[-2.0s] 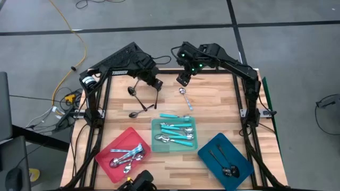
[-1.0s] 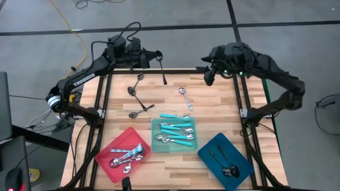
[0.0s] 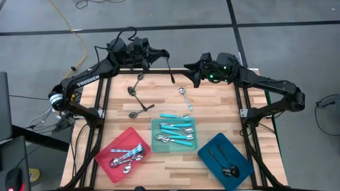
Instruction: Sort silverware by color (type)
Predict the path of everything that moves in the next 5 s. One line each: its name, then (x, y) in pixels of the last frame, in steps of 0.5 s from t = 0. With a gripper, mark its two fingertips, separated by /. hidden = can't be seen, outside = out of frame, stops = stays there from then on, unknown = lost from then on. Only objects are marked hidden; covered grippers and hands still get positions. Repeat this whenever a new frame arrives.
black metal spoon: (169, 69) (171, 70) (171, 71) (172, 72) (172, 77) (172, 82) (173, 84) (174, 85) (175, 81) (180, 77) (204, 82)
robot's left gripper: (165, 53)/(165, 53) (166, 52)/(166, 52) (167, 53)/(167, 53) (166, 54)/(166, 54) (167, 58)/(167, 58) (169, 65)/(169, 65) (170, 66)/(170, 66) (171, 68)/(171, 68) (171, 67)/(171, 67) (166, 69)/(166, 73) (144, 68)/(146, 72)
robot's right gripper: (180, 71)/(184, 66) (183, 61)/(186, 54) (190, 55)/(191, 49) (196, 65)/(197, 60) (182, 77)/(183, 72) (170, 82)/(172, 76) (170, 85)/(172, 80) (171, 83)/(172, 80) (171, 84)/(171, 84) (178, 80)/(178, 80) (202, 86)/(203, 86)

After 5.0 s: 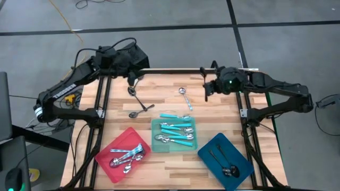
black metal spoon: (204, 82) (211, 104) (218, 125) (221, 137) (224, 149) (223, 157) (222, 163) (223, 162) (223, 162) (223, 159) (223, 159)
robot's left gripper: (144, 68)/(146, 72) (139, 79)/(140, 83) (143, 86)/(144, 89) (147, 89)/(149, 92) (153, 78)/(154, 82) (151, 83)/(154, 86) (153, 86)/(155, 89) (160, 88)/(162, 91) (163, 90)/(165, 94) stops
robot's right gripper: (202, 86)/(203, 86) (215, 103)/(215, 103) (219, 130)/(219, 130) (226, 147)/(227, 147) (225, 148)/(225, 148) (228, 160)/(228, 159) (226, 164)/(226, 164) (227, 165)/(227, 165) (225, 165)/(225, 165) (224, 161)/(225, 161) (221, 158)/(222, 158)

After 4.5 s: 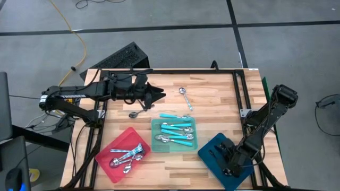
robot's left gripper: (163, 90)/(165, 94) (164, 91)/(165, 94) (163, 88)/(165, 91) (163, 88)/(165, 92) (159, 92)/(161, 97) (156, 111)/(159, 115) (166, 118)/(166, 122) (154, 87)/(158, 91) (159, 115)/(160, 120) (179, 102)/(177, 109) (148, 66)/(154, 70)
robot's right gripper: (224, 161)/(225, 161) (221, 158)/(222, 158) (221, 160)/(222, 160) (221, 161)/(223, 160) (221, 164)/(226, 161) (220, 163)/(224, 160) (206, 139)/(207, 134) (198, 116)/(201, 112) (190, 114)/(192, 111) (188, 94)/(191, 90) (175, 93)/(178, 90)

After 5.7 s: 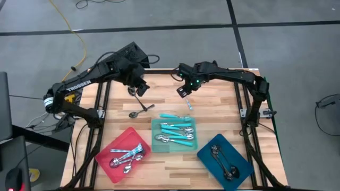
black metal spoon: (137, 98) (137, 98) (137, 98) (137, 98) (139, 101) (139, 101) (142, 93) (147, 88) (151, 86) (153, 88) (155, 90)
small black metal spoon: (140, 112) (140, 112) (140, 112) (139, 111) (134, 110) (132, 110) stops
robot's left gripper: (146, 84)/(149, 87) (136, 88)/(139, 92) (127, 82)/(131, 85) (129, 88)/(132, 91) (135, 93)/(136, 94) (136, 89)/(136, 89) (139, 75)/(139, 75) (138, 68)/(138, 68) (142, 69)/(142, 69) (146, 72)/(146, 72) (148, 73)/(148, 73)
robot's right gripper: (186, 93)/(190, 90) (178, 89)/(181, 86) (180, 89)/(184, 86) (180, 89)/(184, 86) (180, 89)/(184, 86) (178, 89)/(182, 86) (168, 82)/(172, 80) (157, 76)/(162, 73) (148, 81)/(151, 77) (146, 79)/(149, 75) (148, 79)/(148, 79)

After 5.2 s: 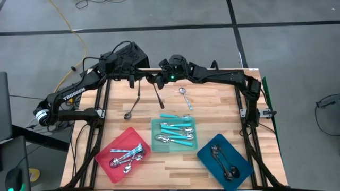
black metal spoon: (156, 91) (163, 78) (184, 67) (201, 86) (218, 104) (231, 123) (233, 141) (230, 158) (226, 162) (222, 163) (218, 163)
robot's left gripper: (148, 72)/(148, 72) (142, 68)/(144, 71) (133, 63)/(136, 65) (131, 65)/(134, 68) (132, 66)/(135, 68) (132, 66)/(135, 68) (133, 67)/(136, 68) (131, 66)/(135, 67) stops
robot's right gripper: (149, 80)/(149, 80) (159, 69)/(159, 69) (179, 57)/(180, 57) (211, 64)/(211, 64) (219, 86)/(220, 85) (227, 107)/(228, 106) (232, 127)/(233, 126) (225, 146)/(226, 146) (223, 151)/(223, 151) (218, 153)/(218, 153) (215, 155)/(215, 154)

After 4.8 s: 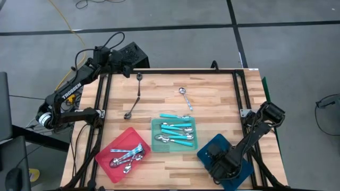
robot's left gripper: (132, 63)/(135, 65) (132, 63)/(135, 65) (132, 63)/(135, 65) (132, 62)/(136, 64) (132, 62)/(136, 64) (132, 61)/(135, 64) (132, 62)/(136, 64) (132, 62)/(135, 64) (131, 64)/(135, 66) (127, 72)/(130, 74) (126, 89)/(129, 91)
robot's right gripper: (215, 156)/(215, 155) (214, 154)/(214, 154) (212, 156)/(214, 153) (211, 155)/(215, 150) (216, 151)/(221, 145) (220, 136)/(226, 131) (216, 112)/(223, 108) (200, 88)/(207, 86) (181, 82)/(187, 80) (163, 75)/(169, 72) (157, 78)/(163, 74)

